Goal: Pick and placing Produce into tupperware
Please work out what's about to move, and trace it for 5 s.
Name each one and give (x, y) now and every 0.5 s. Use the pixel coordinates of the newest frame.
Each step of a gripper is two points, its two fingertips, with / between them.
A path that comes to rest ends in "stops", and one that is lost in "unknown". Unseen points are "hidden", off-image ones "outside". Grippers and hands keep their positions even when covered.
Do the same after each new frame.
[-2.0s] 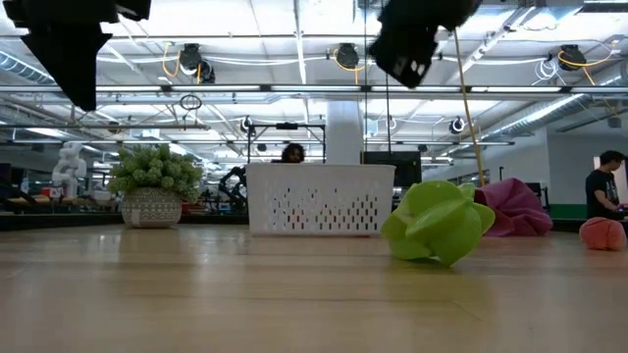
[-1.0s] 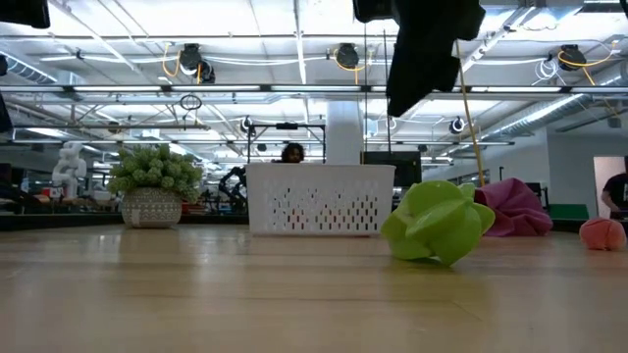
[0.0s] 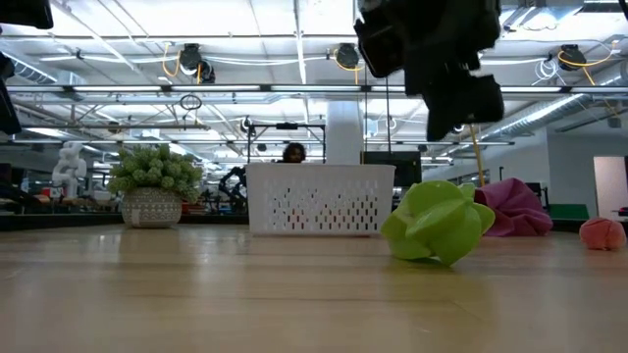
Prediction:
green starfruit: (438, 223) (438, 223) (437, 223) (435, 224) (419, 216) (390, 177) (348, 96) (327, 76) (339, 99) (349, 137) (349, 171)
robot's left gripper: (14, 128)/(3, 114) (15, 127)/(3, 113) (15, 127)/(1, 114) (15, 127)/(2, 114) (15, 127)/(1, 113) (15, 127)/(1, 113) (15, 127)/(1, 113) (15, 127)/(1, 113) (15, 127)/(1, 113) (32, 130)/(25, 118) (37, 131)/(31, 119)
robot's right gripper: (419, 93)/(437, 135) (426, 127)/(447, 167) (438, 190)/(462, 228) (434, 208)/(459, 242) (419, 204)/(438, 232) (393, 153)/(410, 184) (344, 56)/(355, 91) (321, 54)/(327, 77) (344, 89)/(350, 103) (350, 126)/(355, 136) (340, 162)/(345, 170)

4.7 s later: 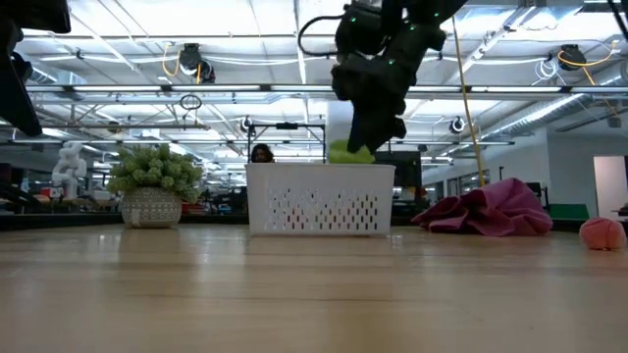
green starfruit: (350, 158) (347, 180) (345, 181) (341, 181) (338, 182) (328, 176) (336, 181) (340, 189) (341, 196) (340, 204) (339, 208)
robot's left gripper: (37, 131)/(31, 119) (36, 131)/(30, 120) (36, 131)/(30, 120) (36, 131)/(30, 120) (35, 131)/(29, 120) (28, 129)/(18, 117) (28, 129)/(19, 117) (35, 127)/(27, 115) stops
robot's right gripper: (352, 151)/(357, 159) (344, 170)/(350, 177) (342, 171)/(348, 179) (340, 169)/(346, 178) (337, 169)/(343, 178) (327, 165)/(333, 174) (338, 170)/(345, 178) (346, 173)/(354, 181) (348, 176)/(355, 184) (344, 175)/(354, 185) (335, 131)/(343, 149)

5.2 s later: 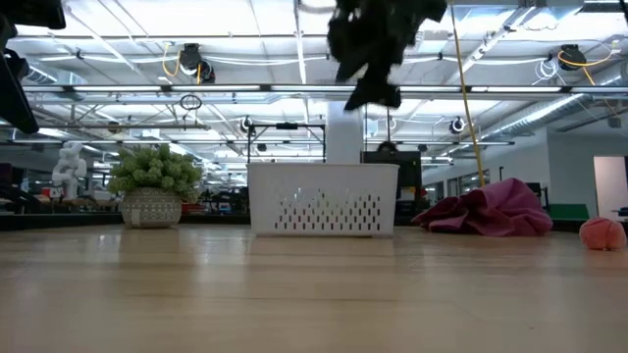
pink-orange peach: (603, 234) (603, 234) (604, 234) (607, 234) (607, 234) (607, 234) (607, 234) (605, 234) (588, 226) (449, 147) (356, 117)
robot's left gripper: (33, 128)/(25, 115) (28, 127)/(19, 113) (29, 120)/(17, 100) (28, 120)/(17, 100) (28, 121)/(16, 100) (23, 122)/(10, 101) stops
robot's right gripper: (342, 78)/(349, 104) (496, 53)/(501, 78) (596, 200)/(600, 199) (604, 219)/(607, 216) (591, 219)/(595, 216) (596, 219)/(600, 216) (612, 239)/(616, 234) (616, 244)/(619, 241) (594, 235)/(596, 235) (441, 147)/(447, 155) (344, 101)/(349, 112)

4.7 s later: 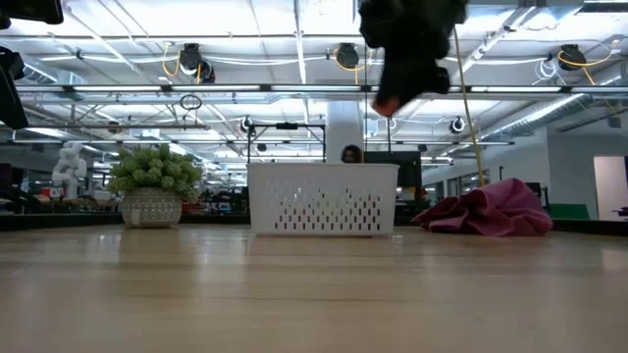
pink-orange peach: (387, 105) (335, 125) (327, 158) (324, 175) (333, 195) (337, 206) (334, 213) (333, 218) stops
robot's right gripper: (380, 104)/(386, 114) (327, 122)/(332, 131) (333, 160)/(337, 164) (326, 169)/(331, 172) (337, 193)/(341, 196) (335, 195)/(340, 199) (332, 191)/(339, 197) (350, 115)/(357, 126) (553, 89)/(553, 105) outside outside

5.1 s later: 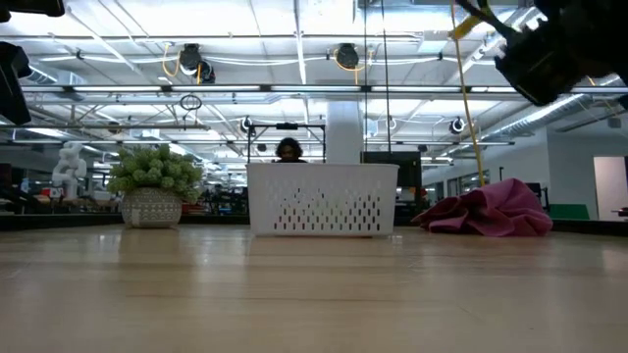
robot's right gripper: outside outside outside outside outside outside outside outside (598, 174)/(609, 186) (581, 106)/(590, 130) outside

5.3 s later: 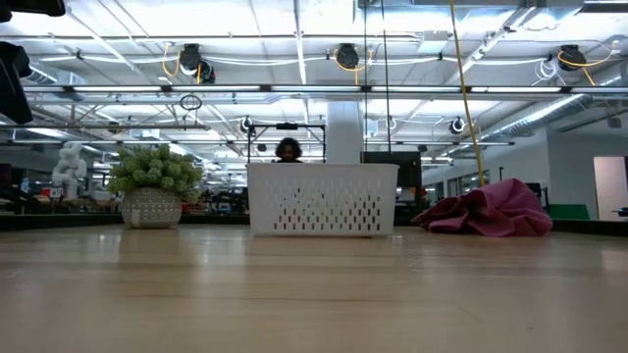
robot's left gripper: (27, 115)/(10, 91) (28, 115)/(10, 91) (30, 115)/(13, 91) (32, 114)/(16, 91) (32, 114)/(16, 91) (29, 115)/(13, 91) (21, 117)/(5, 92) (14, 118)/outside (14, 113)/outside stops

